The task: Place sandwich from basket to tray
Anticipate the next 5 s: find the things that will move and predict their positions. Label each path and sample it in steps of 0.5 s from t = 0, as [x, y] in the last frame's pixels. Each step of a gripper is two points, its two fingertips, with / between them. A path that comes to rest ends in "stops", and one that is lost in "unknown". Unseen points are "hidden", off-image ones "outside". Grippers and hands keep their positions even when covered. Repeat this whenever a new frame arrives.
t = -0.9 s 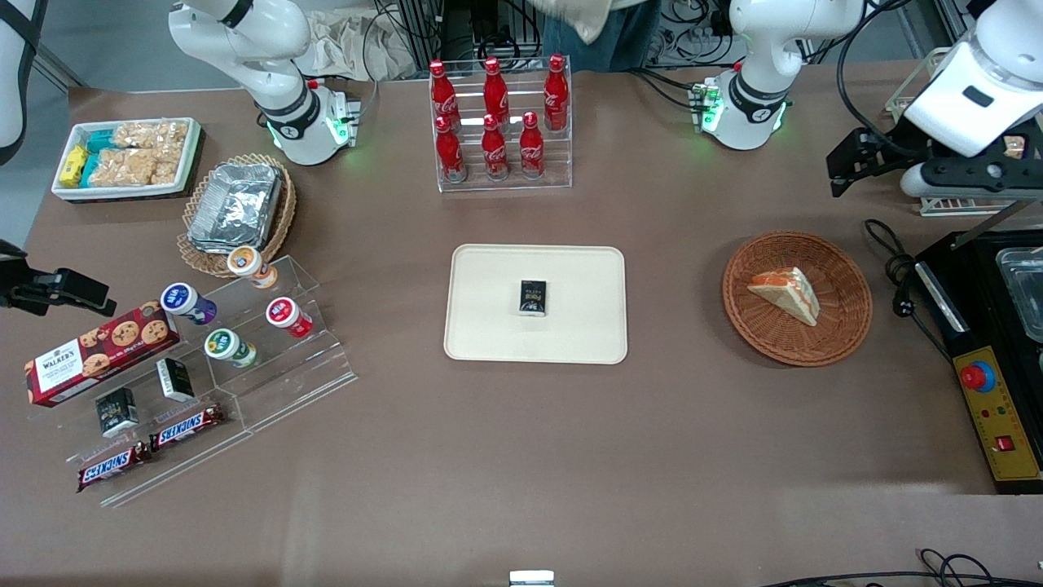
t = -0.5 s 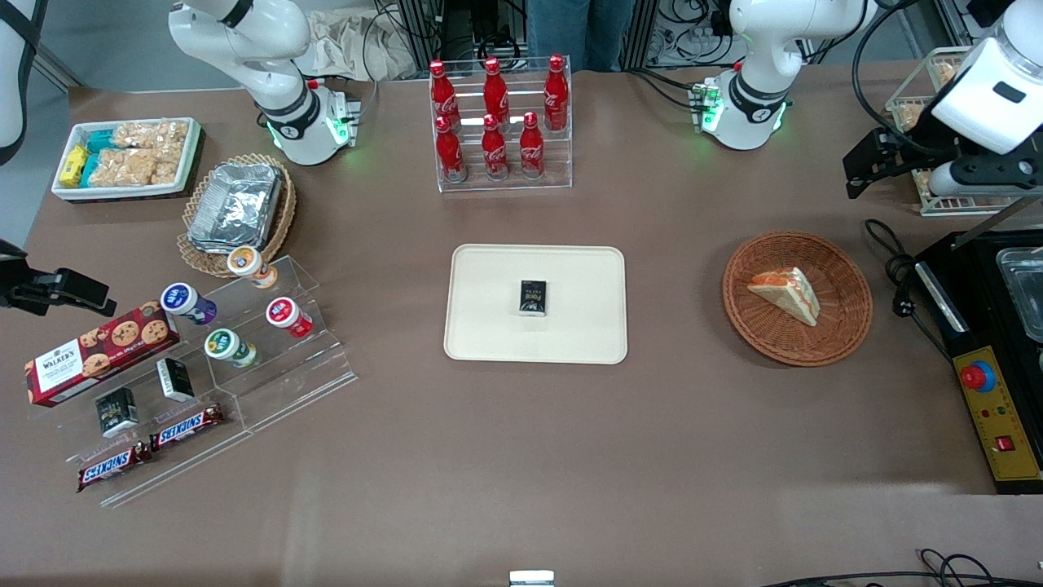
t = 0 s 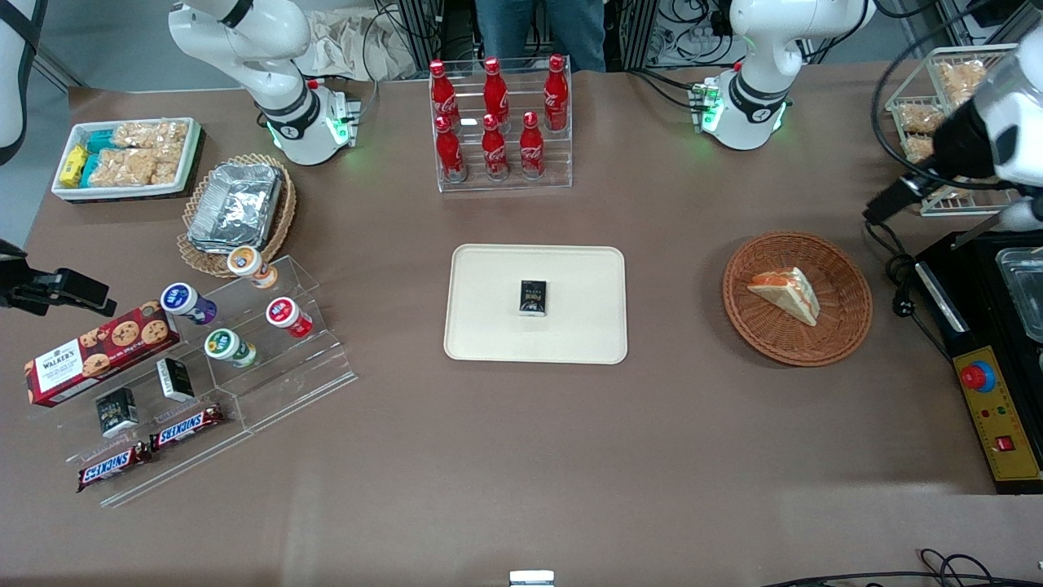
gripper: [870, 221]/[922, 186] [868, 241]/[906, 202] [808, 282]/[832, 243] [780, 310]/[800, 273] [778, 305]/[800, 269] [782, 308]/[804, 272] [808, 292]/[836, 251] [825, 257]/[856, 218] [798, 287]/[824, 252] [783, 303]/[806, 270] [770, 308]/[790, 282]

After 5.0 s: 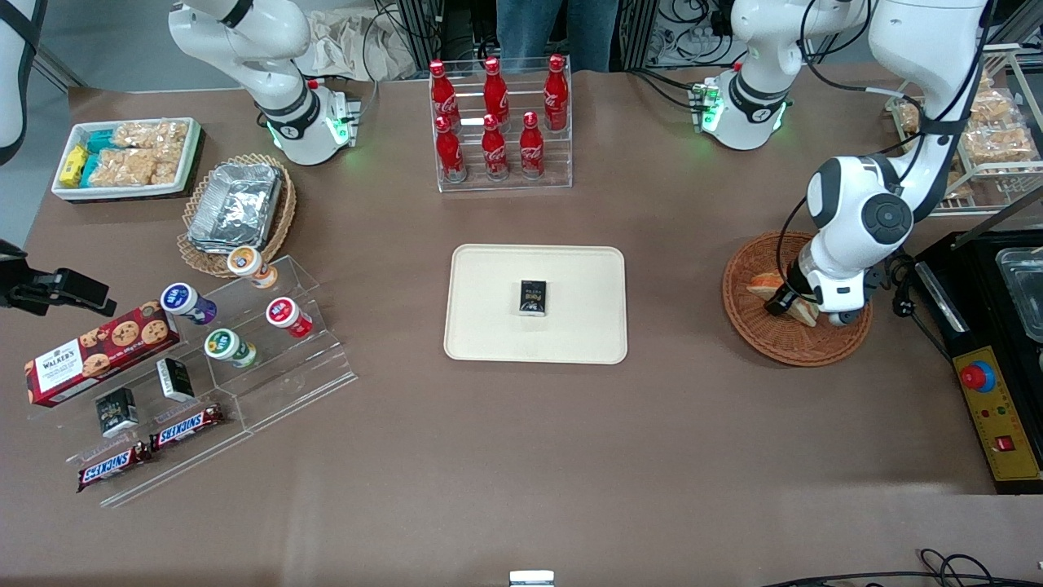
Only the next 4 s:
triangular sandwich: [787, 295] [789, 302] [777, 287] [695, 297] [637, 303] [606, 307] stops
gripper: [770, 309]/[790, 281] [778, 303]/[787, 290] [781, 277]/[792, 269] [685, 276]/[699, 273] [609, 277]/[621, 278] [601, 284]/[612, 285] [597, 288]/[609, 290] [599, 292]/[642, 293] [624, 291]/[681, 293]

